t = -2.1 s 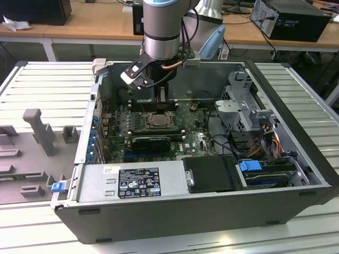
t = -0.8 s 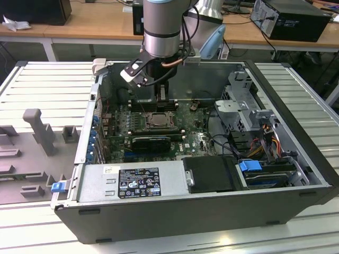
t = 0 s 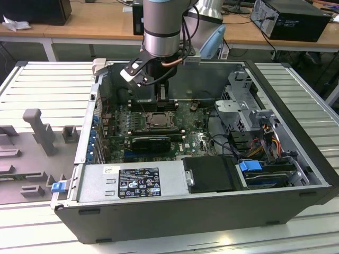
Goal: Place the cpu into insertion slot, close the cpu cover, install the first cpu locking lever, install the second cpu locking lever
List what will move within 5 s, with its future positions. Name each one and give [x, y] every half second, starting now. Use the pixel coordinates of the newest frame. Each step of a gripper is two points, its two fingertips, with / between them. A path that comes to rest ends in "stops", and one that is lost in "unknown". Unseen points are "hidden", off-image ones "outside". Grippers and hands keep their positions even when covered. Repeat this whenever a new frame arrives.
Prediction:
gripper: [160, 112]/[160, 112] [160, 112]/[160, 111] [160, 111]/[160, 111] [161, 111]/[161, 111] [161, 104]/[161, 104] [161, 103]/[161, 103] stops

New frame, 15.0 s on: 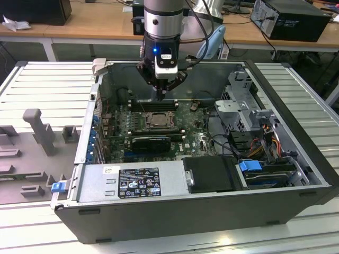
gripper: [161, 100]/[160, 100] [160, 100]/[160, 100] [160, 100]/[160, 100] [160, 100]/[160, 100] [160, 100]/[160, 100] [160, 100]/[160, 100] [160, 100]/[160, 100] [159, 100]/[159, 100] [157, 100]/[156, 100] [154, 100]/[154, 100] [148, 100]/[147, 100]

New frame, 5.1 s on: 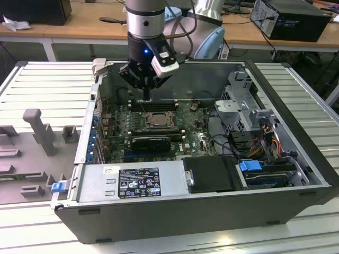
metal cpu locking lever: [140, 104] [140, 104] [140, 104] [140, 104] [140, 104] [140, 104] [142, 104] [148, 105] [154, 107] stops
gripper: [146, 100]/[146, 100] [143, 102]/[143, 102] [142, 102]/[142, 102] [140, 103]/[140, 103] [136, 104]/[136, 104] [133, 104]/[132, 104] [132, 102]/[132, 102] [134, 100]/[134, 100] [146, 100]/[146, 100] [154, 98]/[154, 98] [154, 98]/[154, 98]

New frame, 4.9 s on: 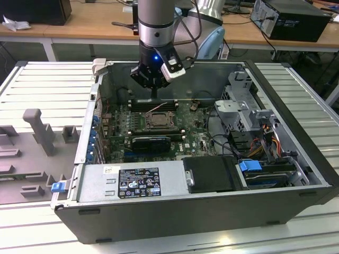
gripper: [154, 98]/[154, 98] [154, 101]/[154, 101] [156, 103]/[155, 103] [158, 104]/[157, 104] [159, 105]/[159, 105] [161, 105]/[160, 105] [162, 106]/[162, 106] [163, 108]/[162, 108] stops

